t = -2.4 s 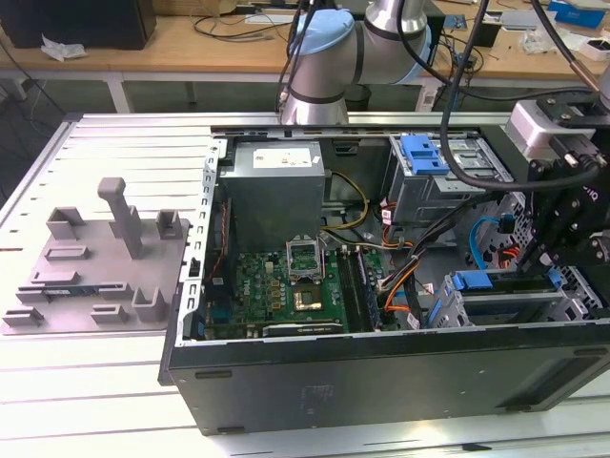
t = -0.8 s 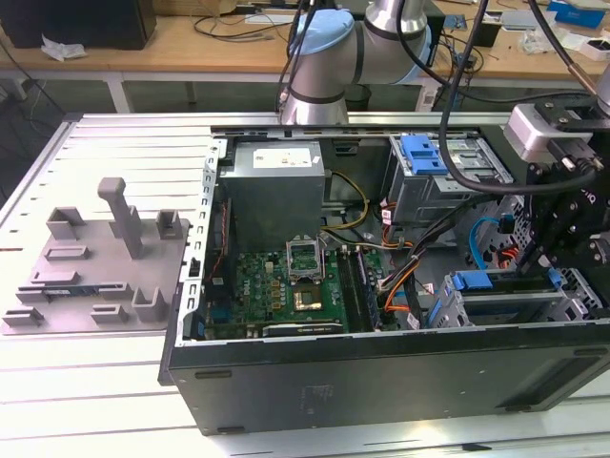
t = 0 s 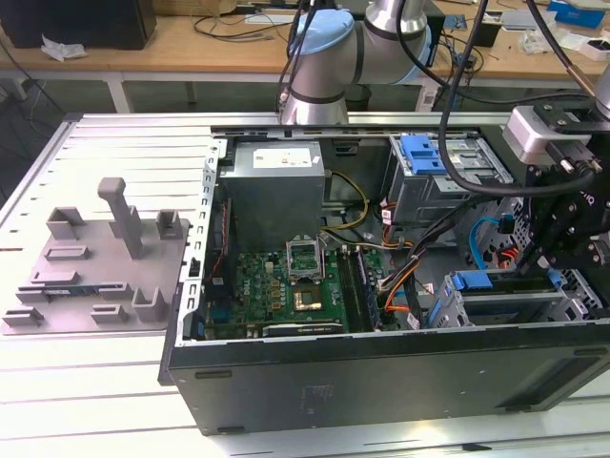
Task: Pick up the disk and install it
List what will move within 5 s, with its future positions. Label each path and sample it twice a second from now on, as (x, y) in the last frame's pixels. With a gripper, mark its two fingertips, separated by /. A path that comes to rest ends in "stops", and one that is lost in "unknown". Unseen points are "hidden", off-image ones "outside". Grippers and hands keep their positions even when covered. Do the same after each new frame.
gripper: (528, 268)/(531, 273) (527, 269)/(530, 274) (527, 269)/(530, 274) (527, 269)/(530, 274) (527, 269)/(530, 274) (527, 260)/(536, 276) (535, 248)/(545, 264) (540, 240)/(550, 256) stops

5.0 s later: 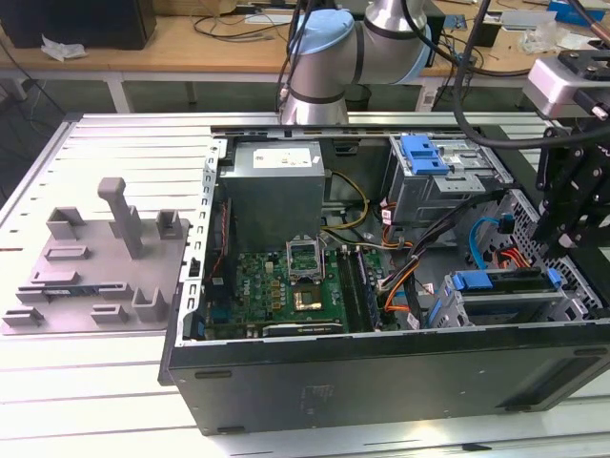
gripper: (541, 239)/(551, 255) (537, 233)/(548, 246) (535, 227)/(546, 240) (533, 221)/(545, 232) (533, 218)/(544, 228) (531, 212)/(543, 221) (530, 213)/(542, 221) (524, 212)/(535, 220) (518, 212)/(529, 220) (516, 215)/(527, 222) (510, 218)/(522, 226)

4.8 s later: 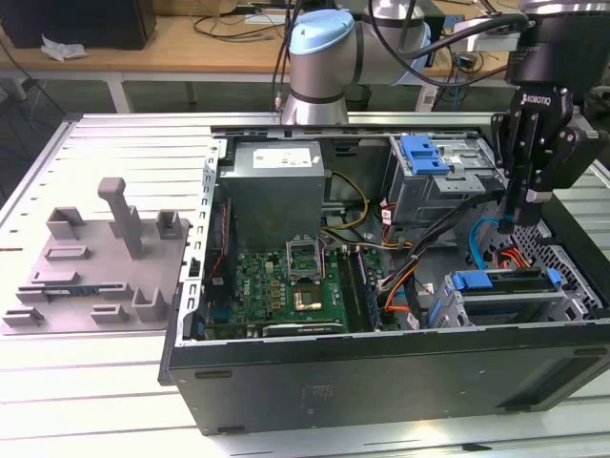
gripper: (514, 216)/(525, 224) (508, 219)/(519, 227) (505, 221)/(516, 229) (502, 223)/(513, 230) (501, 224)/(512, 231) (502, 226)/(513, 233) (507, 231)/(511, 234) (506, 233)/(509, 236) (503, 234)/(506, 238) (505, 241)/(508, 244) (505, 243)/(508, 247)

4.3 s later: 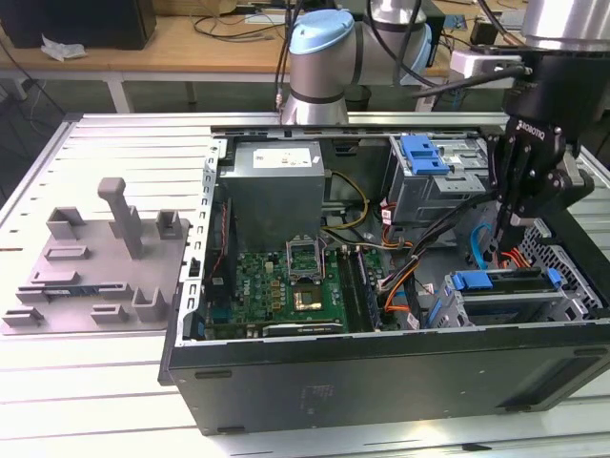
gripper: (504, 239)/(507, 242) (505, 242)/(508, 245) (506, 245)/(508, 249) (506, 246)/(509, 250) (508, 247)/(511, 251) (509, 248)/(512, 253) (511, 250)/(513, 255) stops

